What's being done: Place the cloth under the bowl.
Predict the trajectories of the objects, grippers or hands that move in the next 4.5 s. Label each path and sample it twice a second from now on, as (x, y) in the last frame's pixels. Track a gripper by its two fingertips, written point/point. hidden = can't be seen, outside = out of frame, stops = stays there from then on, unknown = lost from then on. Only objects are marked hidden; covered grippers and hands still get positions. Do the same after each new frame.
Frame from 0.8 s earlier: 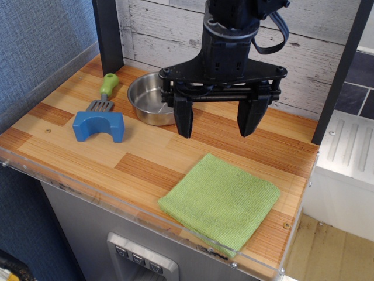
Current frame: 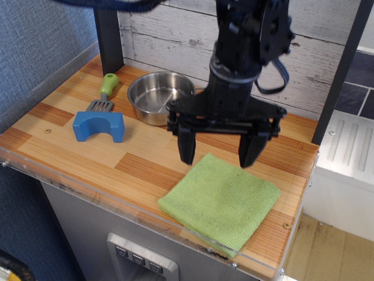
green cloth: (220, 202) (220, 202) (220, 202) (202, 194) (173, 181) (144, 167) (138, 167) (136, 171) stops
blue arch block: (99, 126) (99, 126) (99, 126) (98, 126) (98, 126) (97, 125) (92, 123) (85, 121) stops
black robot gripper: (188, 164)/(245, 167) (191, 181)/(244, 185) (194, 199)/(243, 203) (178, 198)/(225, 201) (150, 185)/(196, 186) (122, 172)/(166, 170) (115, 168)/(160, 166) (113, 166)/(160, 164) (90, 134)/(142, 128) (74, 108)/(131, 97)

